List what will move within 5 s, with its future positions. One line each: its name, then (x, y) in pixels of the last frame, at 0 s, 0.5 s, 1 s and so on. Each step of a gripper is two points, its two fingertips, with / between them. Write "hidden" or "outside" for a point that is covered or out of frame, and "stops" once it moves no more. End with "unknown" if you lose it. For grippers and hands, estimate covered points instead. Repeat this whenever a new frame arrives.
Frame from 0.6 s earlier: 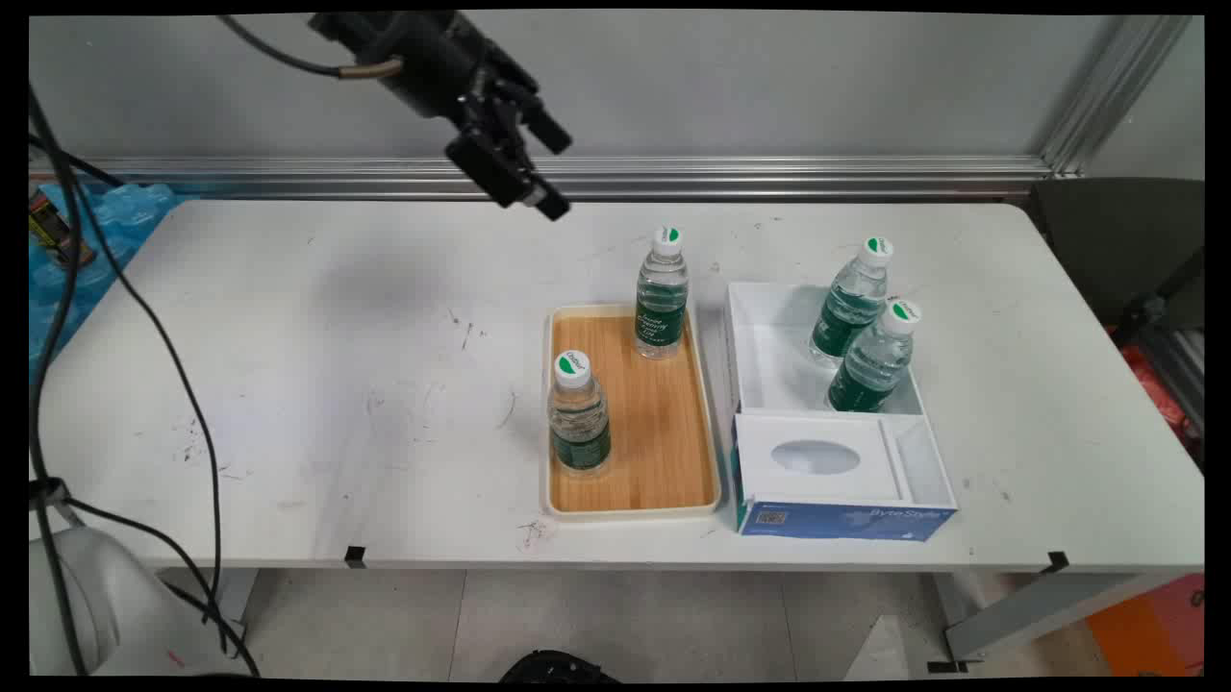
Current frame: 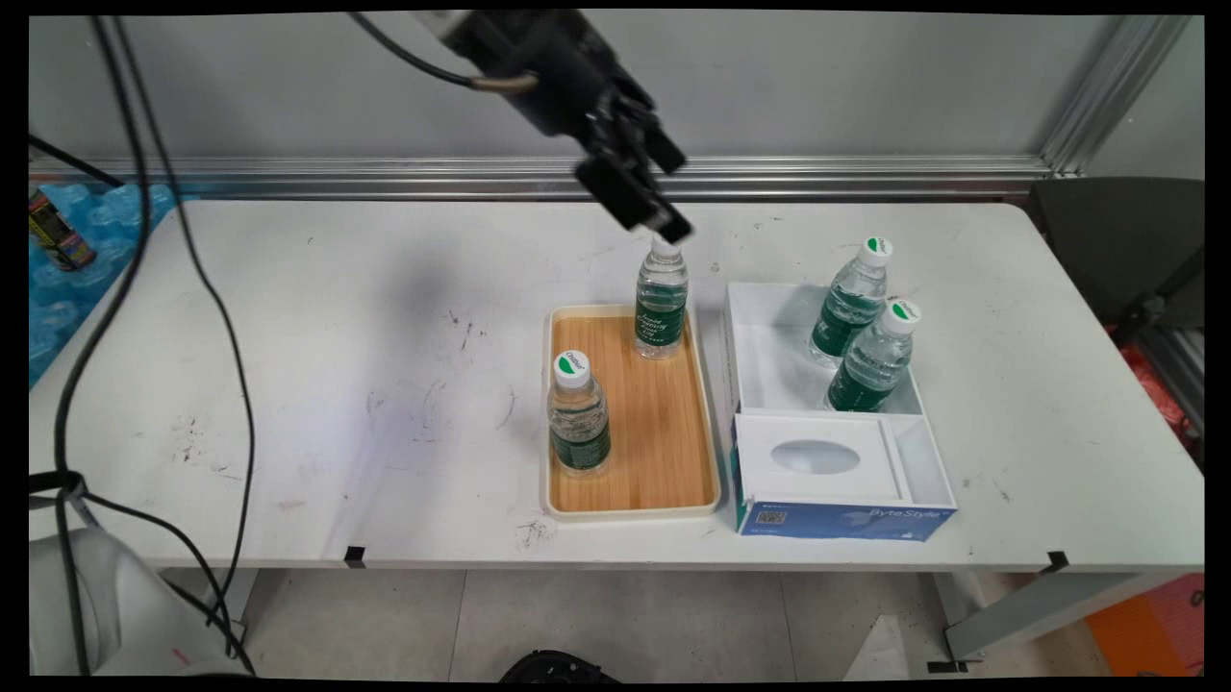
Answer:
clear water bottle with green label: (873, 361) (873, 361) (873, 361) (873, 361) (873, 361) (873, 361) (882, 360) (873, 335) (862, 307) (851, 279) (766, 290)
black two-finger gripper: (681, 235)/(677, 163) (760, 299)/(751, 226) (832, 359)/(819, 284) (857, 385)/(843, 307) (875, 398)/(861, 320) (884, 403)/(871, 325) (890, 395)/(881, 337) (880, 368)/(873, 312) (868, 339)/(861, 282) (857, 309)/(849, 252) (769, 324)/(766, 265)

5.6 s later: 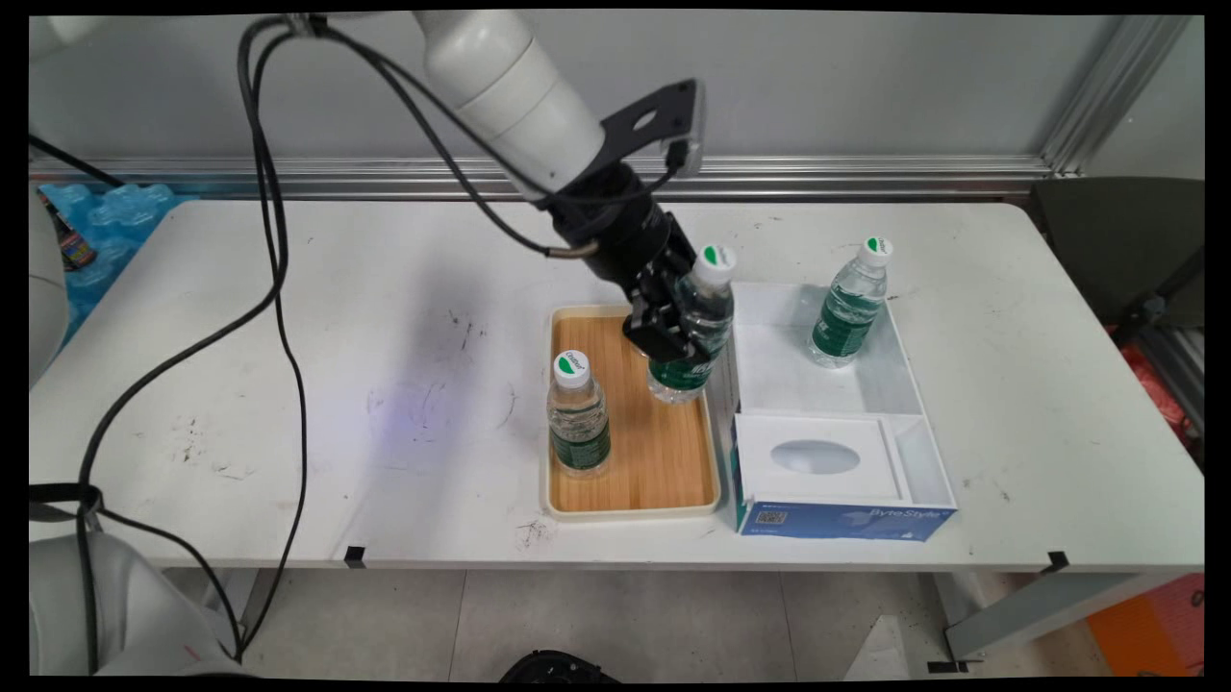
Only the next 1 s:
clear water bottle with green label: (692, 327) (687, 356) (694, 377)
black two-finger gripper: (694, 361)/(696, 302) (687, 388)/(691, 329) (694, 408)/(698, 350)

